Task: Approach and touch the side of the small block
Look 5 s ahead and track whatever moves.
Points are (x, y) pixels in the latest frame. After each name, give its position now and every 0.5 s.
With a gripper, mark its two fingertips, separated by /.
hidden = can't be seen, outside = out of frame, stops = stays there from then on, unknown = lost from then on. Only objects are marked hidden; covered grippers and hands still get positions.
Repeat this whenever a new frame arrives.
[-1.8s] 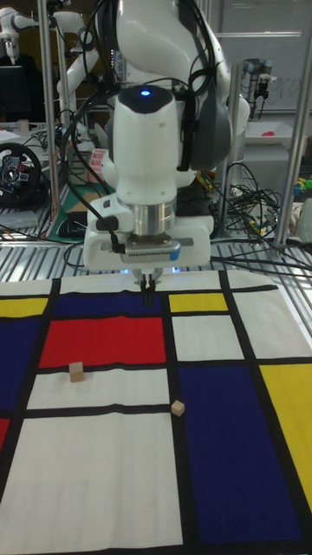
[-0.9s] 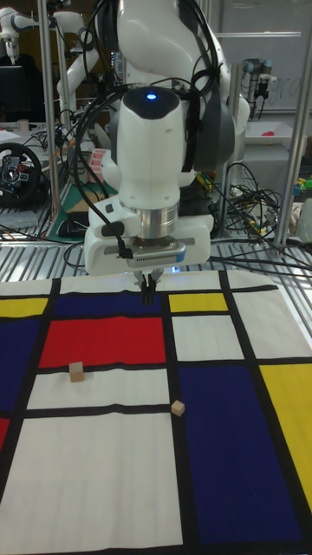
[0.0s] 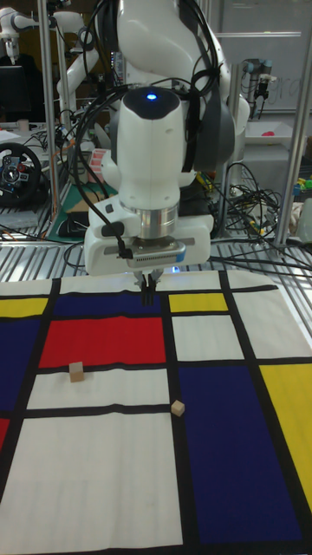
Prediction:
robot gripper: (145, 305)/(151, 305) (145, 305)/(151, 305) (145, 305)/(151, 305) (142, 306)/(148, 306) (137, 308)/(143, 307) (133, 309)/(138, 309) (126, 318)/(131, 318) (119, 328)/(124, 327) (116, 336)/(121, 335) (111, 345)/(116, 345) (104, 354)/(109, 353)

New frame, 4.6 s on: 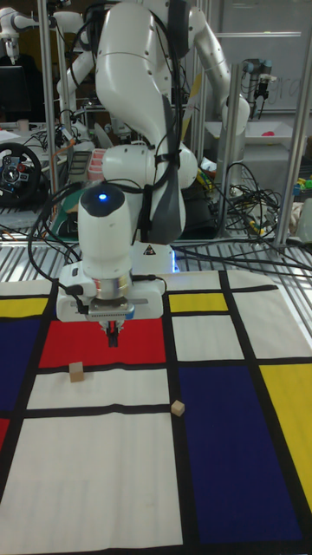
robot gripper: (111, 347)/(116, 347) (103, 356)/(107, 355) (96, 362)/(101, 362) (96, 364)/(101, 364) (96, 366)/(101, 366) stops

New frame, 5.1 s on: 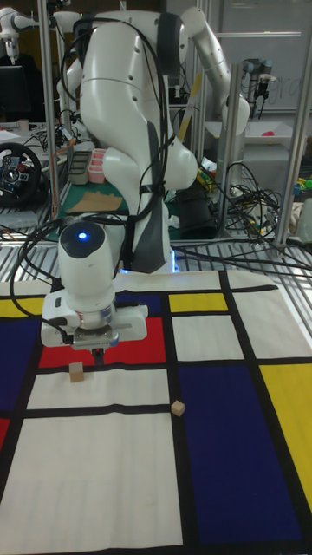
robot gripper: (97, 368)/(102, 367) (92, 368)/(97, 367) (88, 368)/(93, 367) (88, 369)/(93, 368) (88, 369)/(93, 369) (88, 369)/(93, 369) (89, 369)/(93, 369) (92, 370)/(97, 370) (93, 371)/(98, 370) (91, 370)/(95, 370) (90, 370)/(94, 370)

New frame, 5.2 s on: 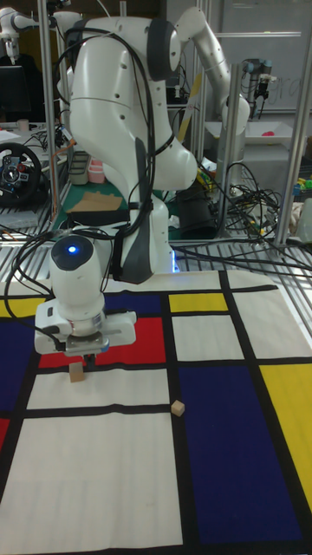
robot gripper: (89, 370)/(94, 370) (89, 371)/(93, 371) (88, 372)/(93, 371) (86, 373)/(91, 372) (83, 374)/(88, 374) (85, 375)/(90, 374) stops

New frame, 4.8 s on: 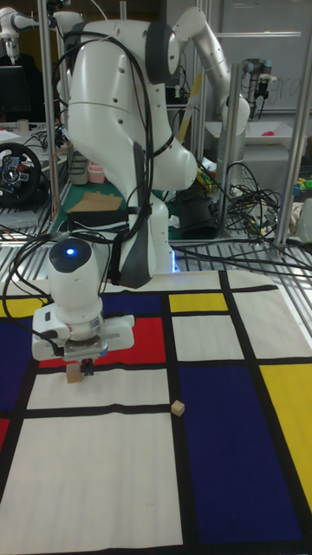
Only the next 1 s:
robot gripper: (86, 376)/(91, 375) (87, 373)/(92, 372) (86, 359)/(91, 359)

